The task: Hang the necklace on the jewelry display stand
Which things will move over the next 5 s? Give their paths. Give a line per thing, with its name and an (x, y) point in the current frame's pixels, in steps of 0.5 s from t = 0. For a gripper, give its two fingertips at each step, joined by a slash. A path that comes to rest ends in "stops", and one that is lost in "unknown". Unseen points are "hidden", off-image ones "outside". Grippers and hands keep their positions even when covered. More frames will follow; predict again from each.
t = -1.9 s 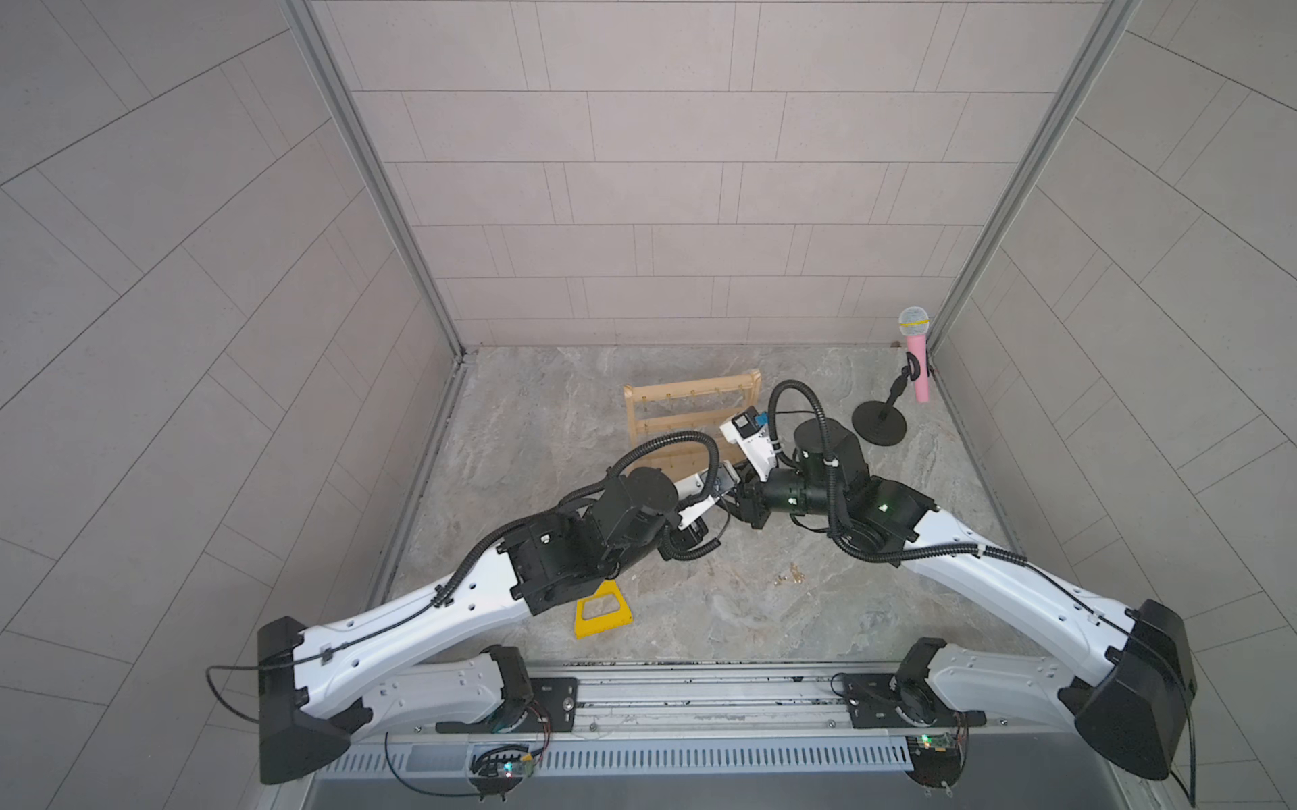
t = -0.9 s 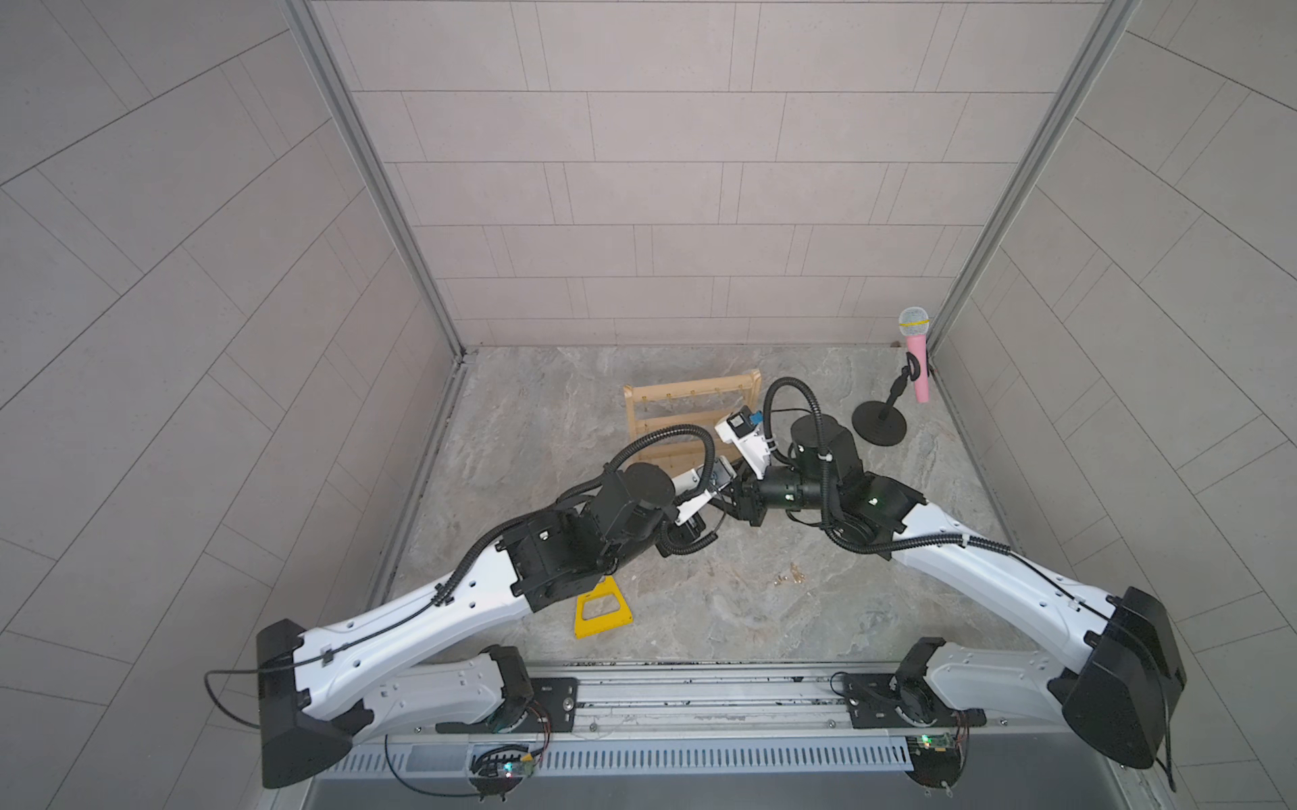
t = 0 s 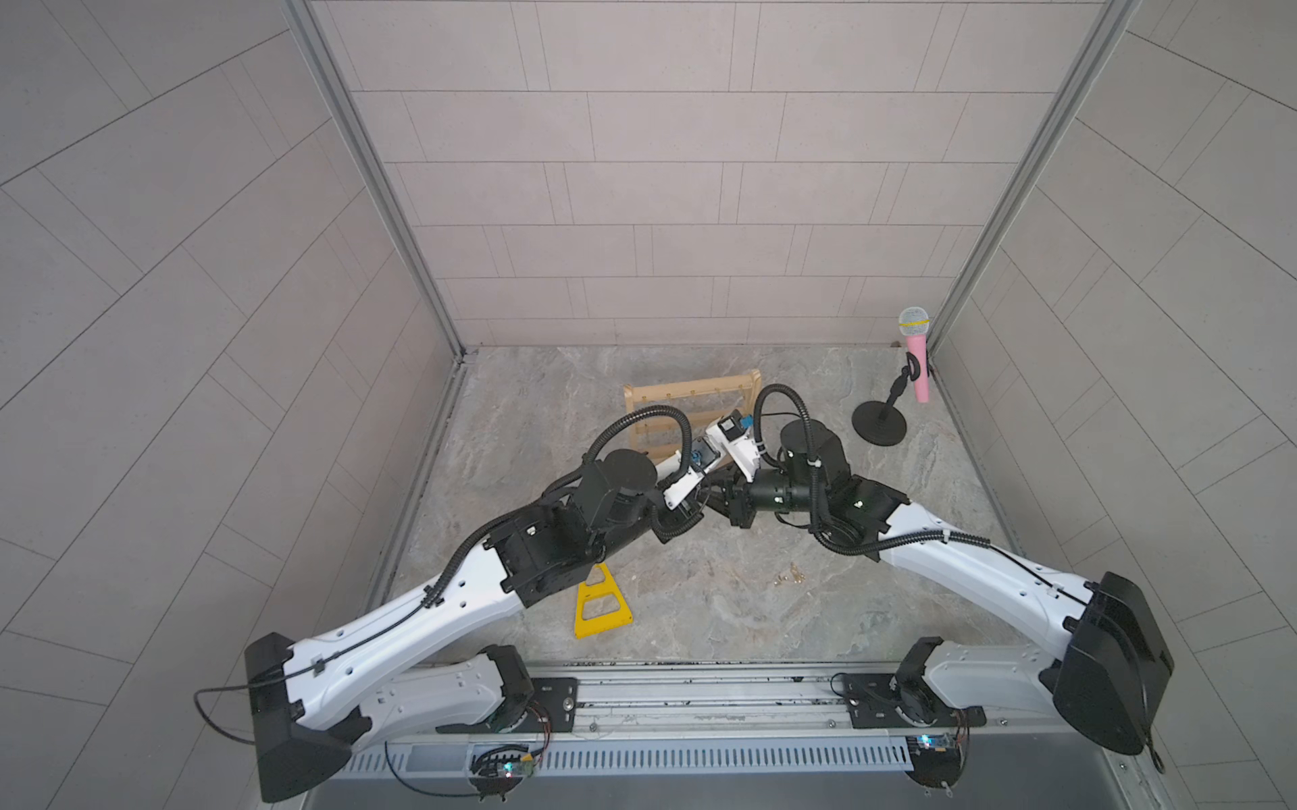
left gripper: (701, 484)/(709, 492) (701, 479)/(708, 487) (701, 476)/(707, 484) (701, 469)/(707, 476) (700, 460)/(706, 467) (699, 456)/(705, 462) (699, 452)/(705, 457) (694, 439)/(701, 444) (690, 426)/(696, 430) (699, 405)/(705, 409) (706, 388)/(712, 392)
right gripper: (697, 494)/(701, 490) (704, 477)/(708, 473) (708, 464)/(713, 460) (708, 457)/(712, 453) (704, 451)/(708, 447) (703, 448)/(707, 443) (703, 447)/(707, 443) (703, 449)/(707, 445) (703, 451)/(707, 447) (706, 424)/(710, 420) (707, 411)/(711, 407)

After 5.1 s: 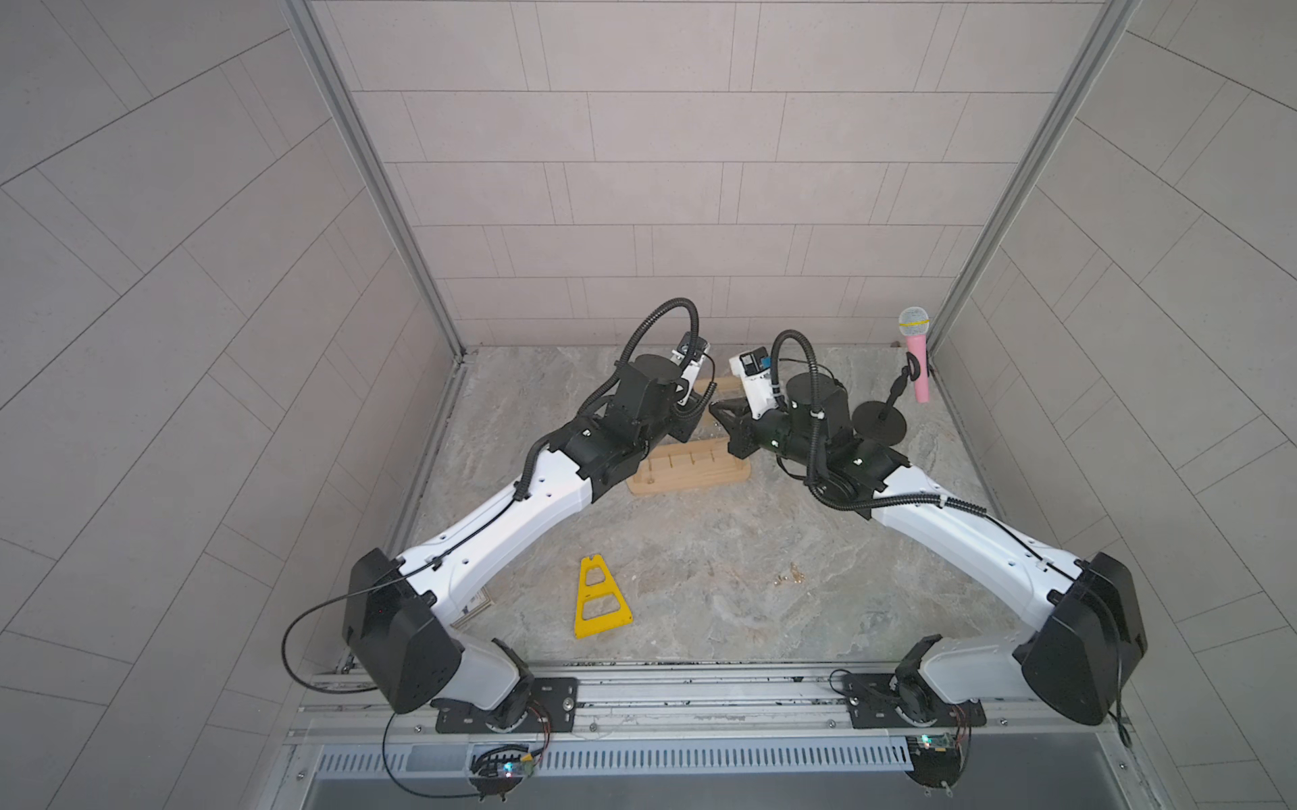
left gripper: (707, 385)/(713, 389) (712, 380)/(718, 384) (701, 383)/(707, 387) (686, 388)/(692, 392) (674, 396)/(680, 400) (665, 417)/(671, 421) (661, 443)/(668, 447) (662, 446)/(668, 450) (663, 452)/(669, 456) (670, 456)/(678, 460) (680, 460)/(690, 463)
right gripper: (707, 409)/(711, 405) (707, 407)/(711, 403) (707, 412)/(711, 408) (706, 418)/(710, 414) (704, 423)/(708, 419) (701, 428)/(705, 424) (701, 429)/(705, 425) (698, 433)/(702, 428) (700, 437)/(704, 433) (712, 446)/(717, 441) (726, 457)/(731, 452)

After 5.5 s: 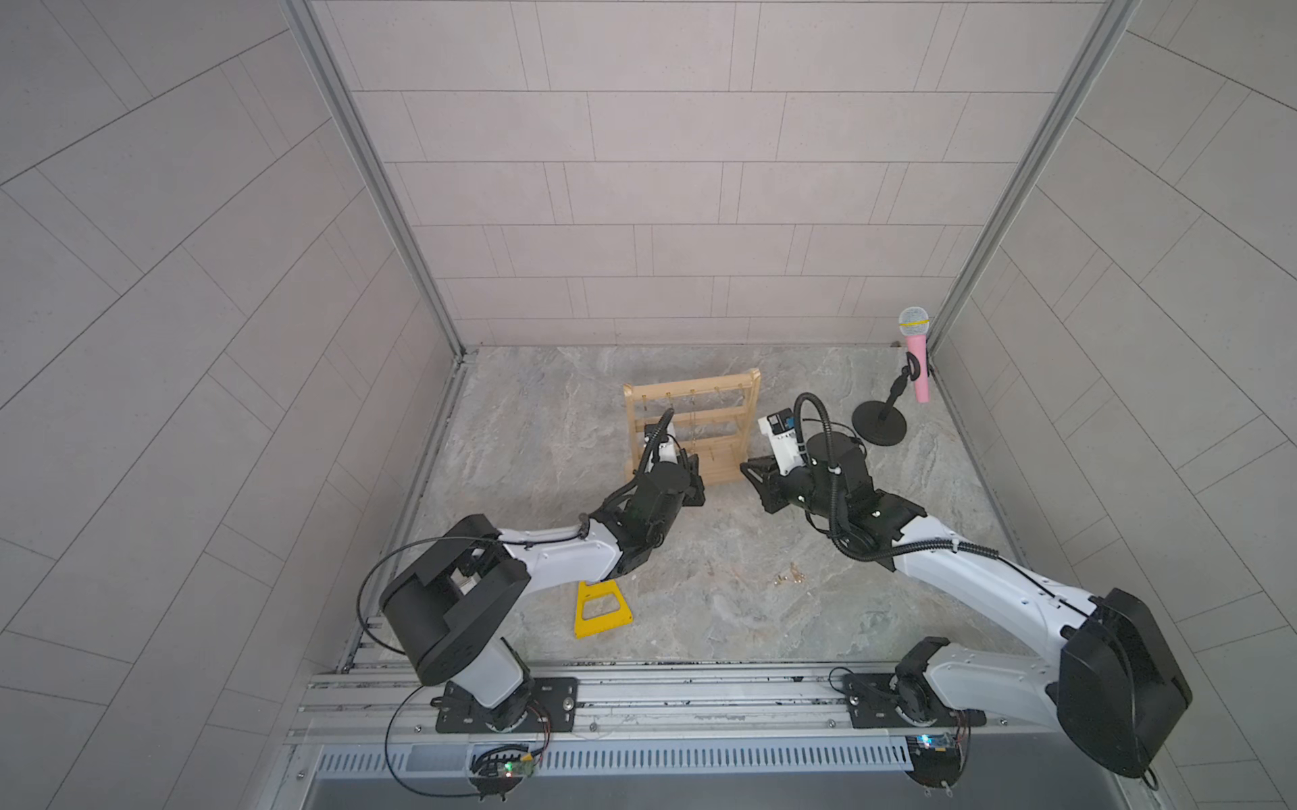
left gripper: (689, 464)/(701, 466) (687, 458)/(699, 460) (686, 452)/(698, 454) (684, 448)/(697, 450) (683, 445)/(695, 447) (683, 443)/(695, 446) stops

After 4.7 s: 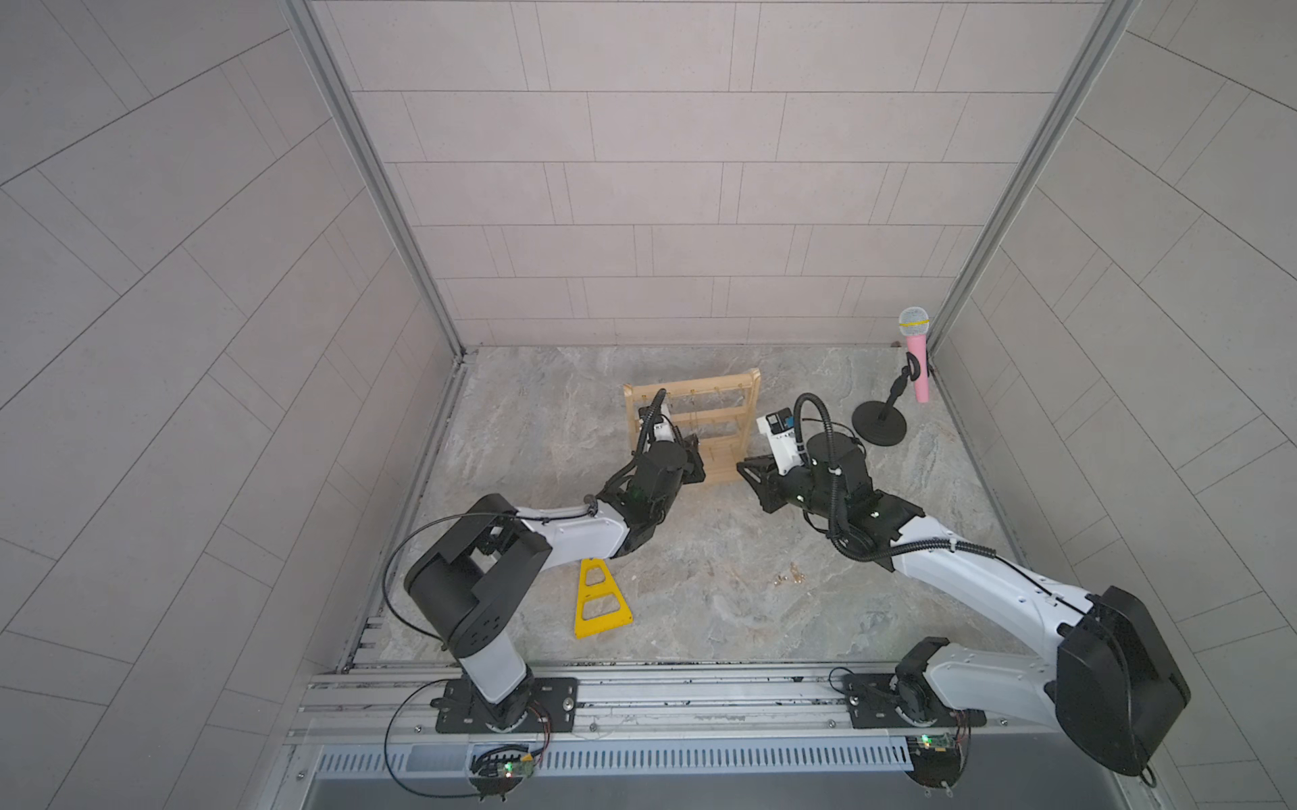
left gripper: (689, 435)/(695, 437) (689, 435)/(695, 437) (687, 435)/(694, 437) (685, 439)/(691, 441) (683, 444)/(689, 446) (674, 455)/(681, 457) (643, 486)/(653, 489) (622, 496)/(632, 499) stops
right gripper: (736, 466)/(744, 460) (736, 466)/(744, 460) (734, 466)/(742, 460) (727, 470)/(736, 464) (720, 476)/(728, 469) (710, 481)/(718, 475) (691, 481)/(699, 475) (674, 458)/(683, 452) stops

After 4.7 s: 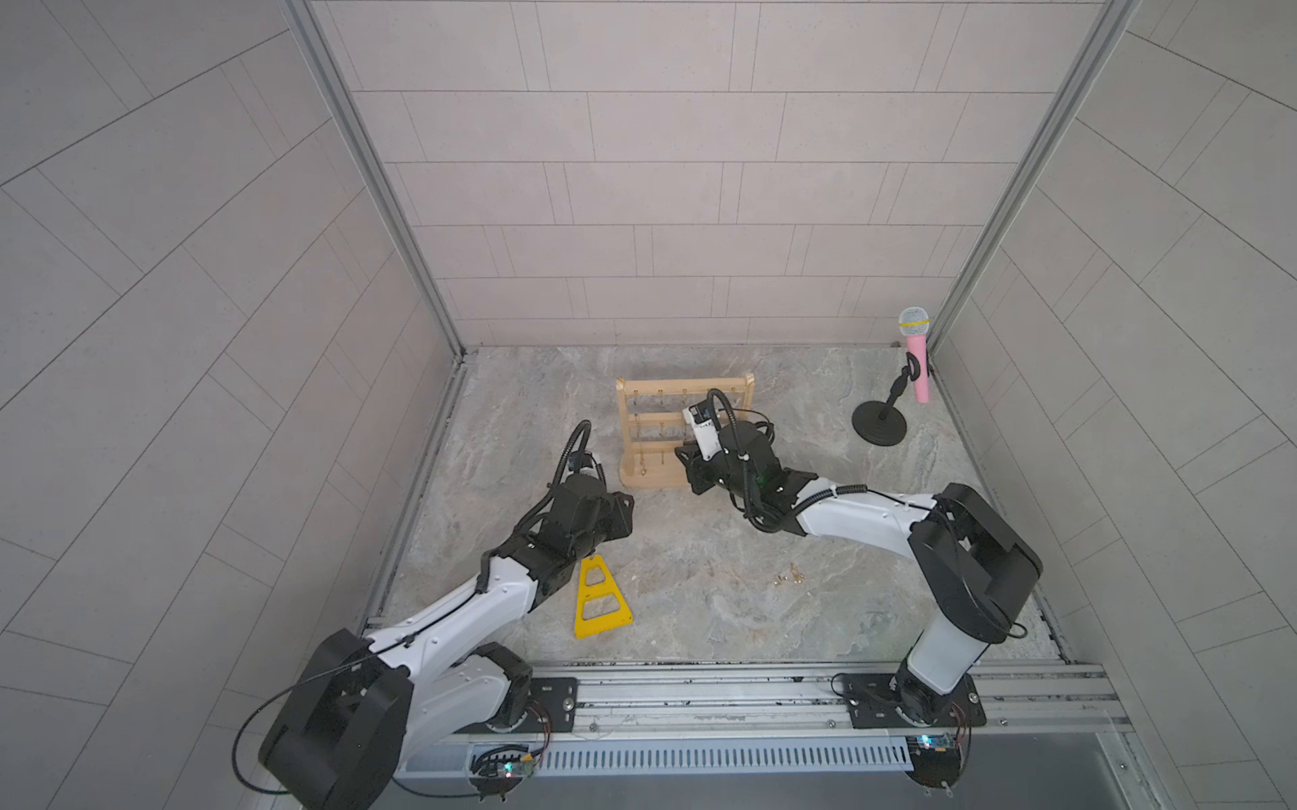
left gripper: (620, 494)/(630, 496) (621, 495)/(632, 497) (623, 495)/(633, 499) (624, 496)/(634, 500) (624, 496)/(634, 500) (624, 496)/(634, 500) (624, 496)/(634, 500) (624, 496)/(634, 500) (626, 496)/(636, 500) (657, 535)/(667, 541) (669, 557)/(679, 563)
right gripper: (675, 450)/(681, 446) (679, 450)/(685, 446) (683, 451)/(689, 447) (687, 452)/(693, 448) (681, 454)/(687, 450) (675, 456)/(681, 452) (673, 458)/(681, 452) (671, 460)/(683, 454) (683, 466)/(697, 460) (757, 501)/(771, 495) (790, 552)/(803, 544)

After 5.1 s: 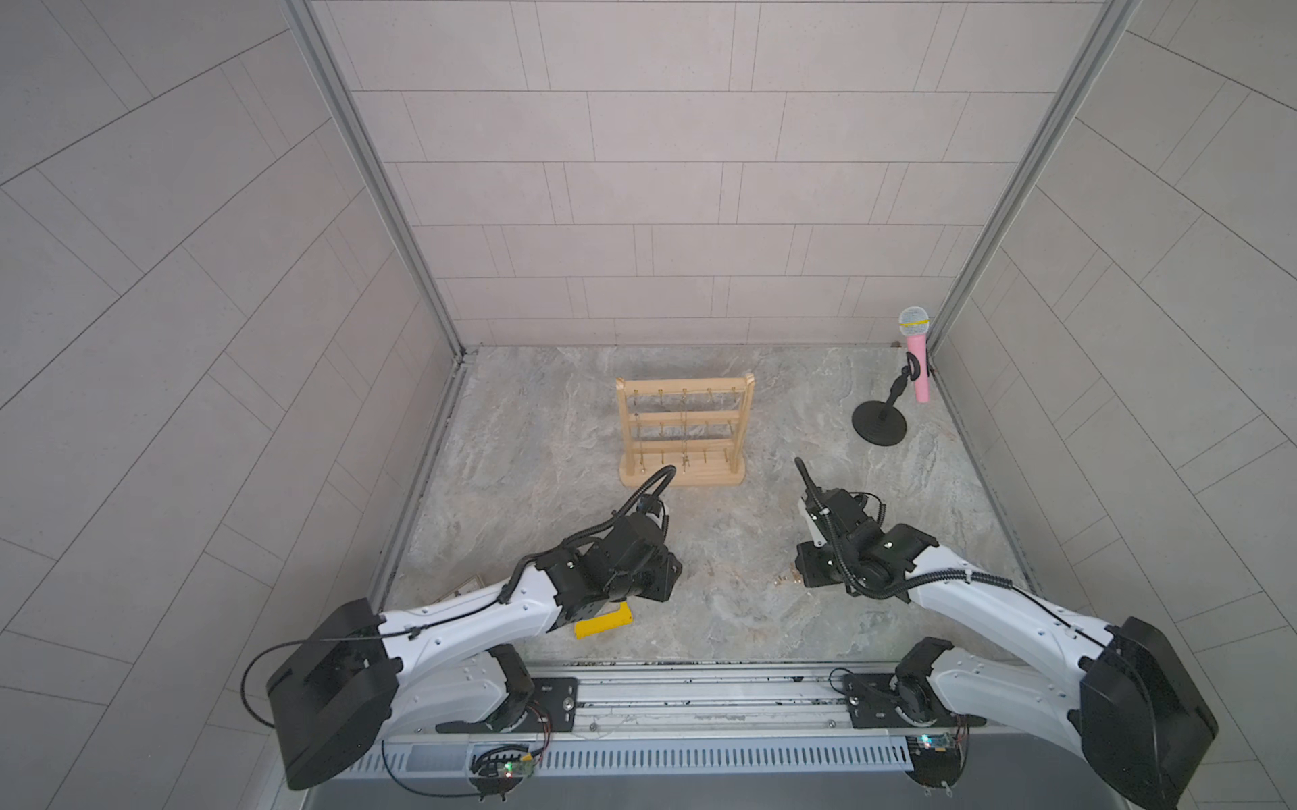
gold necklace: (790, 575) hidden hidden hidden hidden (778, 573) (763, 573) (748, 571) (748, 571) hidden hidden
left gripper: (671, 561)/(681, 567) (675, 557)/(685, 563) (677, 556)/(687, 562) (683, 554)/(693, 560) (706, 551)/(715, 558) (729, 547)/(737, 555) (740, 537)/(748, 543) (734, 526)/(742, 533) (677, 512)/(687, 516) stops
right gripper: (794, 563)/(807, 555) (790, 575)/(801, 569) (788, 574)/(795, 569) (786, 569)/(790, 564) (786, 546)/(790, 542) (786, 523)/(790, 519) (781, 508)/(786, 504) (772, 508)/(782, 502) (746, 559)/(756, 551) (736, 569)/(746, 561) (742, 569)/(748, 565)

